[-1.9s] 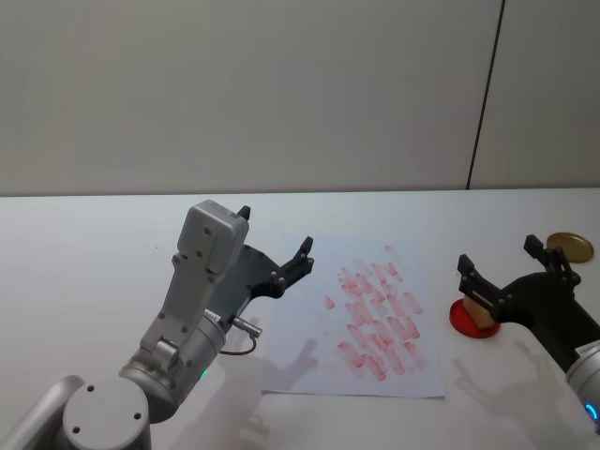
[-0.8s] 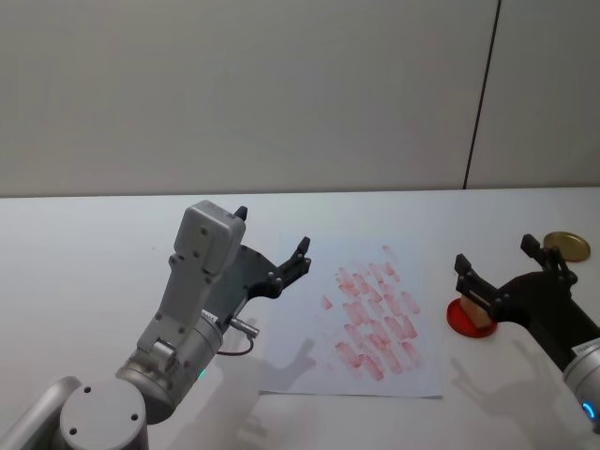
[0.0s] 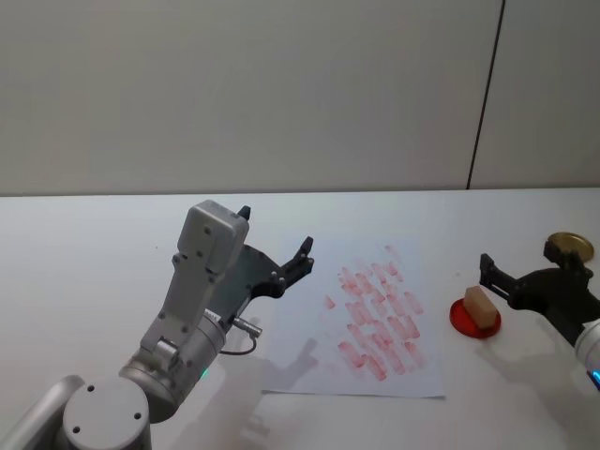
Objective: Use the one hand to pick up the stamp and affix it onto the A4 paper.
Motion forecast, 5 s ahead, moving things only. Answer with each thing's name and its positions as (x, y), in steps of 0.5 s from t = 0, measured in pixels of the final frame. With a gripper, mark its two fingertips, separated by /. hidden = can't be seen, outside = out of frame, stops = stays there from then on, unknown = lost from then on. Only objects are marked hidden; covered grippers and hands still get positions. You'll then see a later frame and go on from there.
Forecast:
wooden block stamp: (480, 307) (480, 307) (480, 307) (481, 307) (476, 309) (472, 309) (477, 285) (479, 233) (454, 233) (409, 245) (390, 253)
robot's right gripper: (480, 260)/(540, 246) (468, 282)/(523, 269) (459, 293)/(507, 280) (466, 297)/(490, 290) (462, 303)/(474, 299) (460, 308)/(471, 304) (466, 285)/(478, 281) (467, 224)/(480, 219) (440, 226)/(452, 220) (395, 242)/(405, 236) (381, 253)/(390, 247)

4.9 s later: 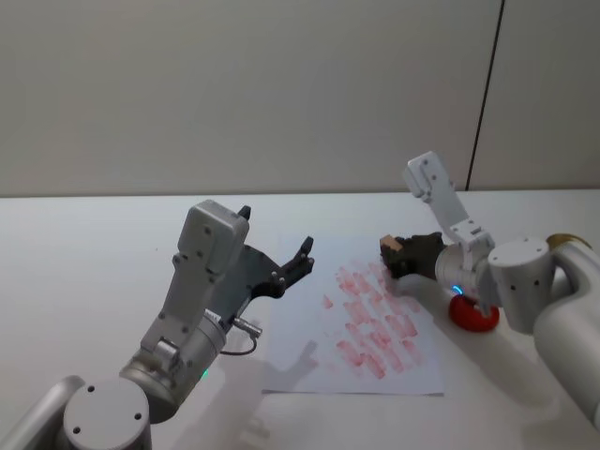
wooden block stamp: (391, 252) (388, 258) (385, 255) (383, 240) (388, 200) (425, 174) (464, 209) (476, 265) (481, 293) stops
robot's right gripper: (382, 251)/(391, 245) (379, 261)/(388, 255) (377, 267)/(386, 261) (372, 247)/(381, 241) (374, 194)/(384, 188) (410, 156)/(422, 151) (451, 197)/(463, 193) (462, 266)/(474, 262) (465, 294)/(478, 290) (473, 289)/(485, 285) (464, 290)/(480, 285)

